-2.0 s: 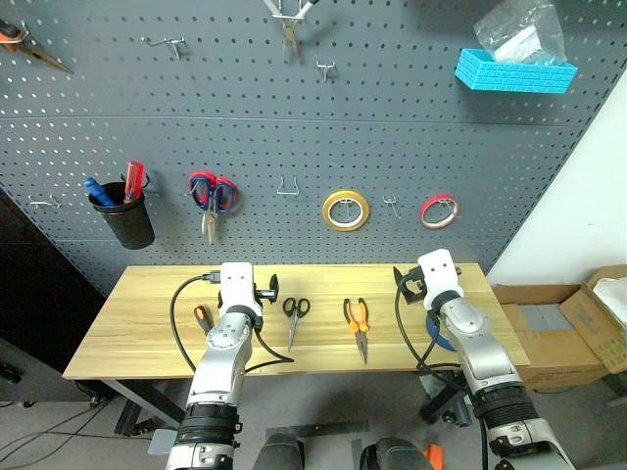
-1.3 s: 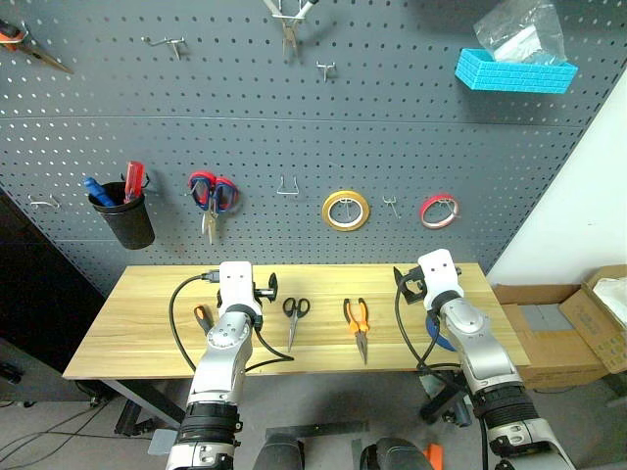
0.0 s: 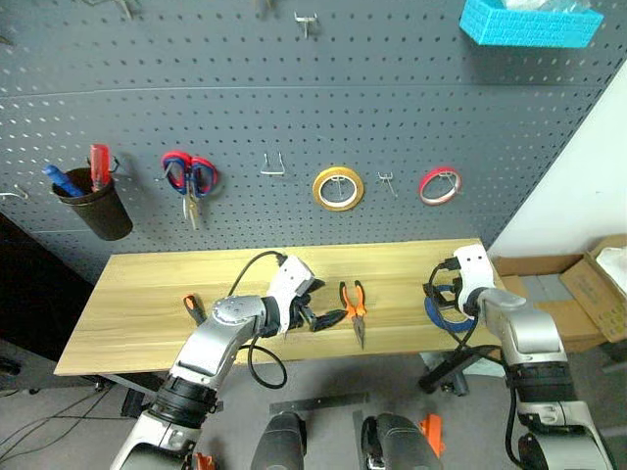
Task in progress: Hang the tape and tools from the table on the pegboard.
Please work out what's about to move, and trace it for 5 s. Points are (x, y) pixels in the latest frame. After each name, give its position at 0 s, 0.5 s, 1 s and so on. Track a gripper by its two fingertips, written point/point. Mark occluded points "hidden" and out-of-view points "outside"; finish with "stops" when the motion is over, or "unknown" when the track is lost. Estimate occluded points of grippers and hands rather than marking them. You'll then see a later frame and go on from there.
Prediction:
blue tape roll: (451, 308) (454, 296) (451, 288) (462, 277) (475, 241) (455, 203) (399, 201) (370, 207) (370, 206) (374, 217) (375, 209)
orange-handled pliers: (355, 311) (355, 299) (351, 295) (350, 295) (349, 304) (347, 315) stops
small black scissors: (288, 305) (285, 292) (279, 288) (278, 289) (280, 299) (281, 311) stops
black and orange screwdriver: (203, 322) (193, 313) (186, 313) (185, 314) (187, 315) hidden (196, 338) stops
left gripper: (324, 283)/(348, 312) (358, 282)/(378, 319) (349, 285)/(370, 322) (348, 271)/(371, 305) (339, 234)/(366, 258) (323, 200)/(355, 217) (309, 199)/(341, 215) (301, 211)/(334, 227) (305, 214)/(336, 230) (308, 215)/(339, 233) (305, 235)/(337, 251)
right gripper: (423, 285)/(472, 279) (424, 305)/(470, 299) (432, 295)/(461, 292) (448, 286)/(460, 282) (456, 259)/(465, 253) (432, 229)/(440, 220) (381, 230)/(387, 220) (358, 236)/(363, 225) (358, 233)/(363, 223) (366, 241)/(392, 224) (372, 282)/(390, 252)

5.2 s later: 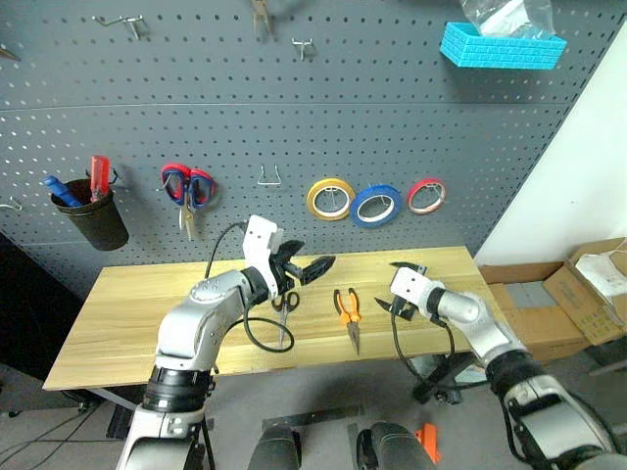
blue tape roll: (375, 206) (382, 188) (387, 175) (384, 173) (381, 171) (385, 171) (389, 175) (393, 178) (396, 181) (398, 180) (403, 176)
orange-handled pliers: (349, 319) (352, 308) (356, 300) (355, 296) (349, 282) (318, 216) (273, 148) (264, 128) (256, 103) (250, 75) (252, 73)
small black scissors: (284, 314) (283, 303) (283, 294) (281, 292) (277, 293) (277, 293) (279, 295) (281, 294) (283, 294) stops
black and orange screwdriver: (198, 338) (194, 325) (193, 317) (189, 317) (184, 319) (185, 319) (185, 319) (188, 318) (191, 317) (192, 316) (195, 313)
left gripper: (305, 243)/(336, 258) (281, 295)/(314, 310) (258, 326)/(293, 340) (252, 323)/(287, 337) (252, 304)/(287, 316) (245, 255)/(279, 261) (242, 220)/(276, 222) (245, 224)/(278, 226) (245, 228)/(277, 230) (239, 237)/(272, 239) (240, 252)/(274, 254)
right gripper: (374, 299)/(389, 263) (356, 303)/(387, 285) (343, 296)/(378, 290) (344, 284)/(370, 280) (337, 265)/(354, 259) (297, 202)/(319, 184) (244, 136)/(273, 108) (240, 123)/(267, 100) (233, 102)/(260, 84) (223, 71)/(253, 53) (225, 67)/(254, 50)

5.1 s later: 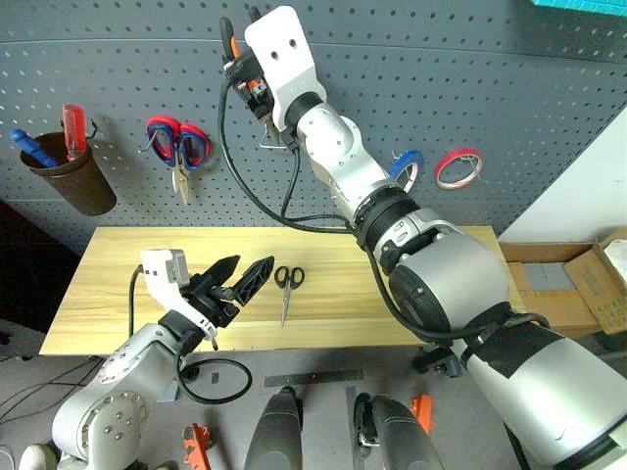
blue tape roll: (404, 175) (406, 172) (409, 169) (412, 167) (411, 168) (408, 169) (405, 169) (395, 167) (383, 164) stops
orange-handled pliers: (252, 72) (254, 66) (255, 61) (257, 55) (264, 84) (270, 112) (267, 116) (252, 113) (237, 112) (233, 112) (230, 113)
small black scissors: (287, 291) (289, 288) (290, 286) (291, 283) (291, 282) (291, 282) (288, 283) (282, 285) (275, 287) stops
black and orange screwdriver: (196, 312) (197, 309) (198, 306) (199, 303) (199, 301) (199, 302) (196, 303) (189, 308) (180, 312) stops
left gripper: (240, 256)/(274, 257) (237, 255)/(271, 255) (238, 254)/(273, 254) (240, 253)/(274, 254) (238, 254)/(273, 255) (237, 253)/(271, 254) (240, 259)/(275, 260) (243, 277)/(282, 278) (247, 294)/(286, 295) (258, 292)/(287, 293) (265, 295)/(279, 296)
right gripper: (225, 67)/(255, 49) (226, 61)/(257, 43) (226, 56)/(257, 38) (226, 50)/(258, 32) (236, 78)/(267, 61) (238, 98)/(289, 74) (255, 141)/(312, 109) (303, 242)/(337, 201) (346, 330)/(359, 282) (348, 324)/(362, 277) (348, 319)/(362, 272)

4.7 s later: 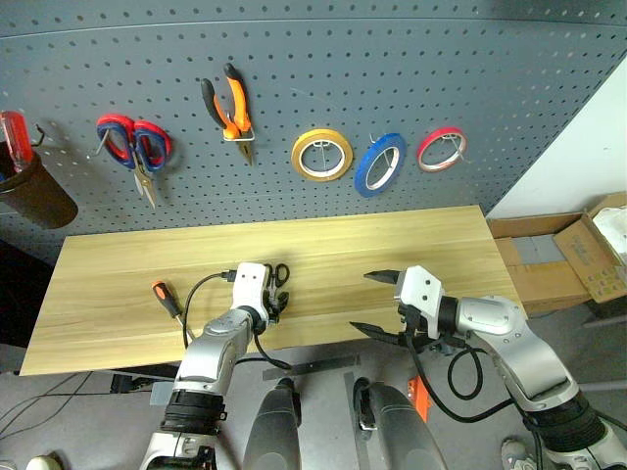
blue tape roll: (380, 164) (379, 164) (383, 170) (390, 180) (396, 193) (398, 195) (396, 196) (394, 197) (391, 198) (387, 184) (391, 165)
orange-handled pliers: (231, 113) (229, 113) (240, 117) (259, 128) (279, 144) (281, 146) (280, 147) (279, 148) (275, 148) (265, 136) (249, 109)
small black scissors: (273, 288) (273, 290) (241, 260) (197, 224) (152, 176) (171, 171) (181, 179) (189, 183) (187, 180) (177, 171) (146, 154)
black and orange screwdriver: (177, 315) (177, 315) (182, 315) hidden (201, 317) (202, 317) (202, 318) (202, 318) (200, 320) (199, 313) (187, 307)
left gripper: (263, 292)/(288, 292) (266, 298)/(273, 299) (239, 273)/(246, 273) (197, 242)/(206, 241) (157, 197)/(166, 195) (173, 190)/(183, 188) (183, 198)/(192, 196) (191, 203)/(200, 201) (166, 212)/(219, 210) (163, 288)/(215, 285) (167, 297)/(203, 293)
right gripper: (349, 322)/(363, 275) (347, 317)/(361, 270) (337, 284)/(357, 240) (322, 255)/(346, 210) (300, 233)/(326, 188) (300, 226)/(328, 183) (303, 224)/(331, 181) (305, 223)/(333, 180) (306, 226)/(333, 182) (268, 283)/(290, 233) (266, 295)/(284, 244)

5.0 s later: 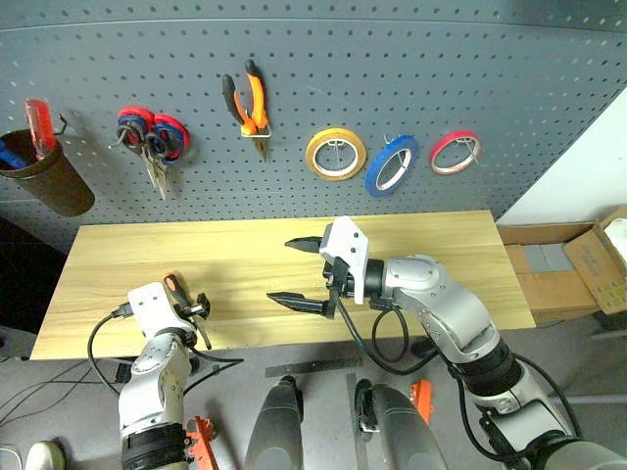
blue tape roll: (391, 165) (388, 162) (386, 159) (387, 159) (391, 166) (403, 181) (407, 186) (407, 185) (405, 176) (411, 164) (412, 155)
orange-handled pliers: (249, 109) (240, 105) (233, 103) (233, 103) (244, 108) (275, 122) (284, 127) (283, 127) (272, 117) (266, 98) (259, 88)
small black scissors: (146, 154) (136, 152) (128, 150) (128, 150) (139, 153) (174, 156) (186, 158) (186, 158) (172, 152) (161, 136) (150, 130)
black and orange screwdriver: (187, 307) (183, 307) (180, 306) (174, 265) (128, 190) (61, 161) (20, 104) (22, 47) (12, 83) (14, 106) (11, 108)
left gripper: (167, 297)/(203, 293) (167, 292)/(189, 289) (168, 289)/(177, 286) (164, 253)/(175, 250) (121, 181)/(133, 177) (50, 144)/(63, 140) (6, 74)/(20, 69) (5, 2)/(22, 0) (0, 26)/(2, 20) (0, 51)/(4, 45) (0, 51)/(2, 45)
right gripper: (266, 295)/(284, 244) (269, 293)/(286, 243) (271, 291)/(288, 242) (272, 269)/(293, 221) (254, 246)/(282, 198) (246, 226)/(274, 178) (237, 205)/(268, 157) (235, 197)/(267, 150) (252, 195)/(282, 152) (254, 202)/(285, 161) (251, 181)/(285, 144)

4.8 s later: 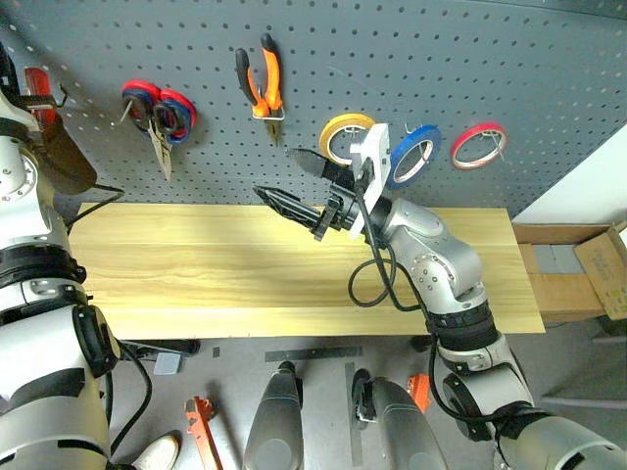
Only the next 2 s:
small black scissors: (155, 131) (144, 128) (142, 128) (146, 128) (156, 131)
black and orange screwdriver: (12, 106) (9, 112) (9, 119) (14, 119) (27, 117)
left gripper: (0, 50)/(2, 44) (0, 52)/(1, 46) (0, 47)/(18, 30) (0, 38)/(5, 19) (0, 65)/(72, 46)
right gripper: (253, 188)/(286, 151) (248, 171)/(283, 134) (249, 171)/(283, 134) (256, 171)/(291, 128) (277, 189)/(312, 144)

